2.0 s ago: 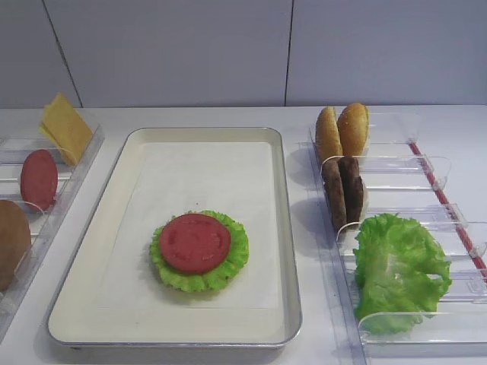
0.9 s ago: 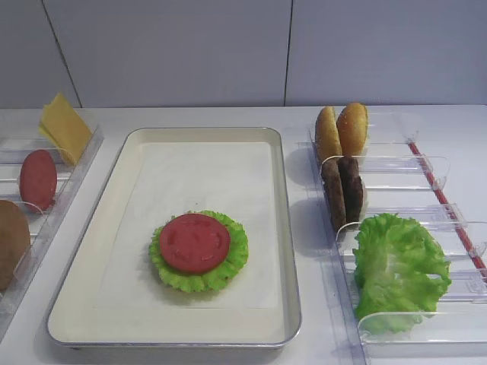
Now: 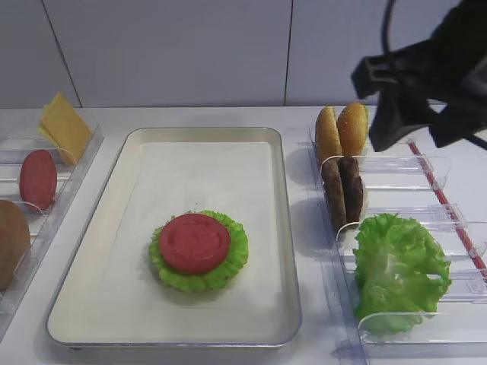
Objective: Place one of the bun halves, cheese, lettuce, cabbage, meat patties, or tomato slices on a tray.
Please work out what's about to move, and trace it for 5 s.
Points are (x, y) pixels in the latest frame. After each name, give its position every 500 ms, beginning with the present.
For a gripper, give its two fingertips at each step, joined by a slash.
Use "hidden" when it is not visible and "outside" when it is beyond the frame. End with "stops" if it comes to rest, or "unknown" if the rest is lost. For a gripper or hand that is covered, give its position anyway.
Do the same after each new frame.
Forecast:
brown meat patty: (333, 195) (333, 195) (333, 195) (333, 195) (333, 195) (333, 195) (333, 195) (335, 195) (340, 190) (293, 185) (246, 185)
robot's right gripper: (376, 139)/(423, 136) (319, 155)/(366, 152) (299, 164)/(343, 162) (296, 175)/(339, 173) (302, 185)/(336, 182) (315, 180)/(340, 177) (320, 181)/(340, 178) (324, 192)/(340, 190) (333, 183)/(344, 182) (328, 149)/(340, 148) (231, 176)/(241, 177)

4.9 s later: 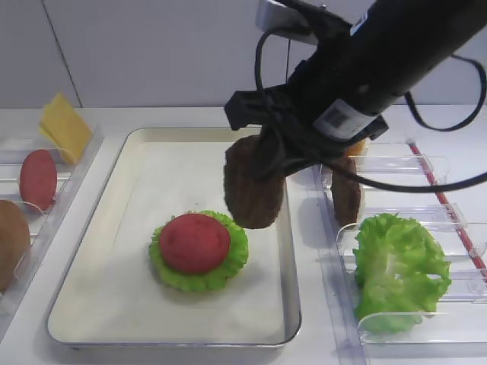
brown meat patty: (254, 182) (222, 197) (189, 212) (179, 214) (184, 219) (191, 226) (196, 230) (199, 235) stops
robot's right gripper: (251, 171)/(261, 171) (191, 161)/(201, 166) (185, 205)/(194, 209) (188, 199)/(196, 204) (193, 209)/(201, 214) (200, 216)/(208, 221) (200, 219)/(221, 228) (209, 222)/(237, 230) (211, 224)/(239, 233) (218, 221)/(247, 226) (260, 190)/(294, 191)

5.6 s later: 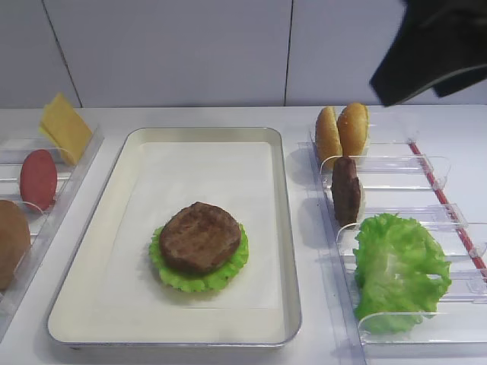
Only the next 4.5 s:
robot's right gripper: (394, 76)/(436, 70) outside stops

